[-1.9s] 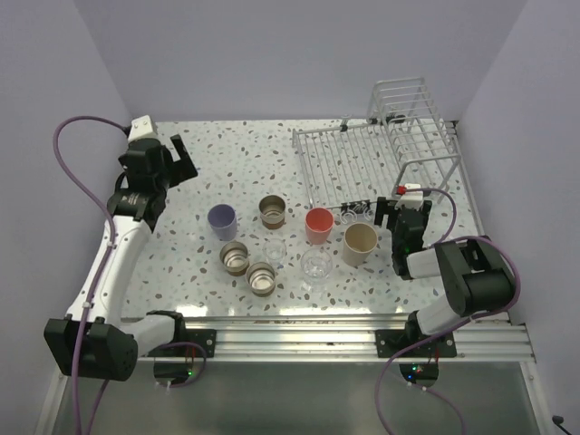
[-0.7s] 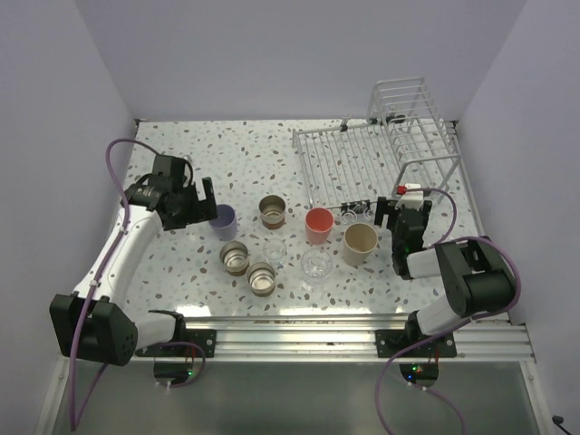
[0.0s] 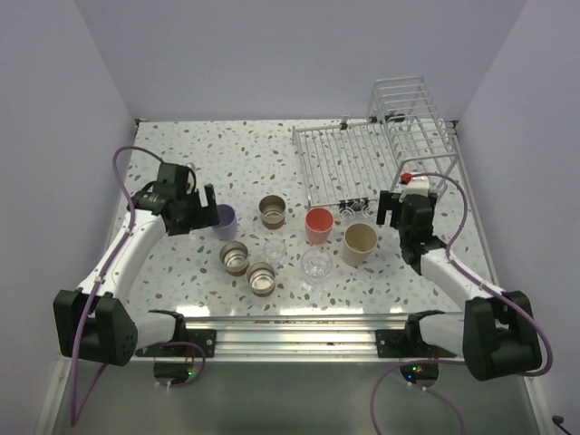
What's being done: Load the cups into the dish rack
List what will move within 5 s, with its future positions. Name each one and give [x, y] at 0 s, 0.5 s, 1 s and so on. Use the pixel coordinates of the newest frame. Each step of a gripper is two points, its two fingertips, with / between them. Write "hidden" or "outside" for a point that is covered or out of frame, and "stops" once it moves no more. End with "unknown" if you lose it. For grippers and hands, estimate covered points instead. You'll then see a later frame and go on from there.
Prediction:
lavender plastic cup: [223, 222] [223, 222] [223, 222] [225, 220] [244, 161] [274, 125] [292, 118] [299, 116] [298, 116] [306, 109] [335, 114]
robot's left gripper: [190, 230]/[220, 223] [192, 231]/[221, 225] [197, 223]/[221, 218] [211, 220]/[212, 219] [225, 163]/[225, 162] [260, 119]/[260, 119] [280, 118]/[280, 118] [287, 119]/[287, 118] [286, 116]/[286, 116] [279, 138]/[283, 134] [223, 180]/[250, 167]
robot's right gripper: [383, 207]/[415, 208] [387, 217]/[419, 224] [389, 208]/[421, 216] [377, 189]/[410, 194] [360, 146]/[384, 157] [340, 125]/[352, 140] [325, 106]/[332, 122] [305, 104]/[311, 122] [306, 103]/[310, 117] [305, 108]/[317, 120] [340, 99]/[363, 104]

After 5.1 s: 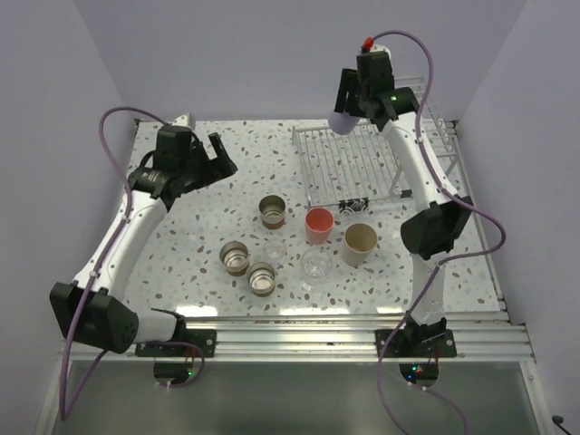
lavender plastic cup: [344, 117] [347, 128] [346, 131] [348, 132] [349, 131] [349, 131] hidden [349, 131] stops
robot's left gripper: [206, 179]/[236, 168] [188, 201]/[220, 190] [187, 210]/[219, 199] [186, 212]/[218, 201] [186, 213]/[218, 201] [180, 220]/[213, 209] [191, 212]/[223, 205] [199, 210]/[231, 205] [210, 215]/[240, 211] [231, 216]/[258, 213] [245, 209]/[270, 207]
robot's right gripper: [341, 105]/[364, 108] [341, 120]/[363, 119] [340, 127]/[361, 127] [342, 121]/[362, 123] [338, 115]/[365, 119] [337, 93]/[368, 97] [299, 133]/[335, 132] [333, 195]/[369, 194] [350, 210]/[386, 209] [345, 212]/[381, 211] [358, 217]/[394, 216]

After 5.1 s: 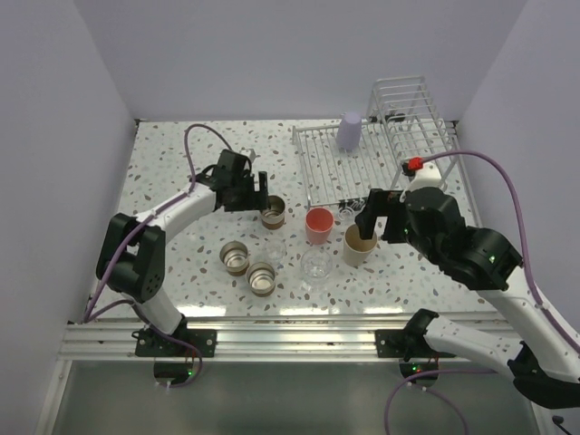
cream and brown metal cup: [273, 212] [269, 207] [270, 170] [271, 143] [266, 135] [261, 129] [262, 129] [268, 128] [273, 124] [322, 125] [344, 138]
robot's left gripper: [246, 208]/[269, 207] [259, 205]/[259, 205] [255, 157]/[255, 157] [265, 142]/[265, 141] [260, 136]/[259, 136] [257, 128]/[257, 127] [260, 127]/[260, 127] [265, 127]/[265, 127] [262, 143]/[258, 133] [227, 181]/[241, 165] [212, 196]/[231, 182]
robot's right gripper: [357, 217]/[394, 216] [349, 216]/[385, 214] [288, 171]/[320, 170] [266, 128]/[285, 134] [275, 119]/[292, 125] [277, 118]/[295, 125] [266, 117]/[282, 126] [263, 117]/[274, 124] [273, 111]/[288, 117] [320, 111]/[346, 117] [337, 131]/[362, 132]

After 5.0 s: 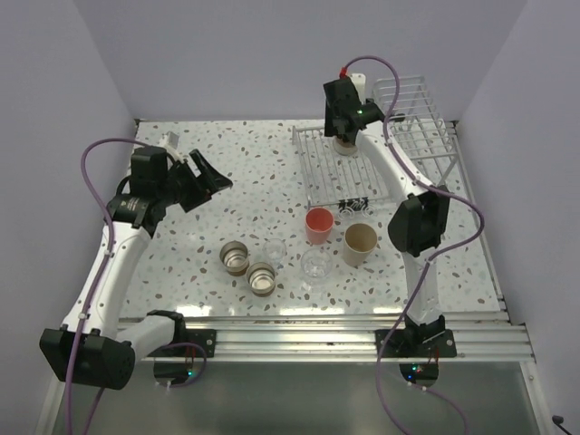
cream and brown metal cup: [345, 140] [351, 144] [353, 152] [355, 156] [355, 155] [355, 155] [355, 155] [355, 155] [355, 155] [355, 155] hidden
cream and brown metal cup: [235, 258] [235, 258] [235, 258] [235, 258] [235, 258] [235, 258] [235, 258] [235, 258] [237, 204] [237, 150] [235, 122]
robot's left gripper: [211, 195]/[230, 182] [209, 197]/[230, 185] [208, 197]/[229, 185] [207, 197]/[228, 185] [205, 196]/[226, 184] [202, 201]/[224, 190] [203, 246]/[222, 238] [214, 257]/[225, 253] [219, 234]/[220, 234] [239, 140]/[240, 139] [237, 128]/[236, 128]
robot's right gripper: [339, 131]/[363, 132] [345, 139]/[367, 140] [347, 148]/[369, 151] [349, 147]/[371, 150] [344, 152]/[372, 156] [346, 141]/[376, 146] [357, 142]/[391, 148] [372, 163]/[408, 168] [370, 157]/[406, 163] [293, 115]/[309, 127] [247, 124]/[259, 134]

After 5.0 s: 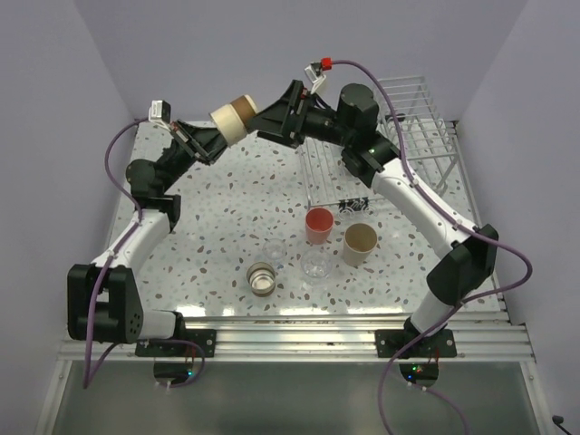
cream and brown metal cup: [235, 120] [244, 124] [262, 131] [281, 138] [332, 164] [358, 175] [360, 177] [362, 181] [366, 181] [370, 182] [372, 182]
robot's left gripper: [237, 129]/[236, 128] [238, 133]/[238, 133] [244, 137]/[244, 137] [239, 155]/[235, 142] [200, 180]/[222, 162] [142, 202]/[175, 184] [145, 201]/[180, 187] [147, 200]/[181, 186] [149, 200]/[184, 186] [150, 202]/[184, 190] [154, 202]/[188, 190]
robot's right gripper: [246, 123]/[258, 133] [240, 112]/[248, 124] [238, 117]/[244, 125] [274, 124]/[285, 132] [333, 161]/[357, 160] [348, 169]/[371, 165] [350, 169]/[373, 167] [356, 172]/[378, 174] [360, 171]/[382, 175] [361, 176]/[390, 182] [366, 165]/[397, 173]

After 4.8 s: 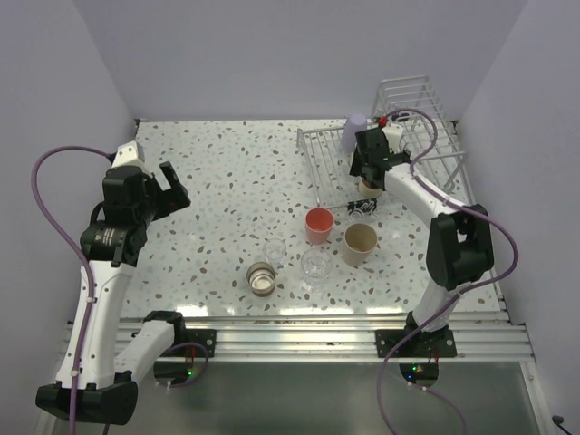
coral red plastic cup: [319, 226] [319, 226] [319, 226] [319, 226] [318, 225] [307, 209] [283, 159] [282, 134] [281, 127] stops
robot's left gripper: [150, 202]/[185, 190] [183, 203]/[215, 196] [256, 200]/[285, 202] [280, 210]/[308, 215] [294, 212]/[310, 216] [304, 214]/[305, 214] [268, 153]/[269, 152] [268, 130]/[268, 129] stops
robot's right gripper: [364, 171]/[394, 178] [362, 151]/[395, 158] [356, 150]/[391, 158] [363, 166]/[399, 174] [390, 164]/[429, 175] [395, 182]/[435, 190] [337, 155]/[368, 161] [304, 116]/[322, 128] [300, 115]/[316, 131] [296, 108]/[309, 128] [293, 104]/[304, 124]

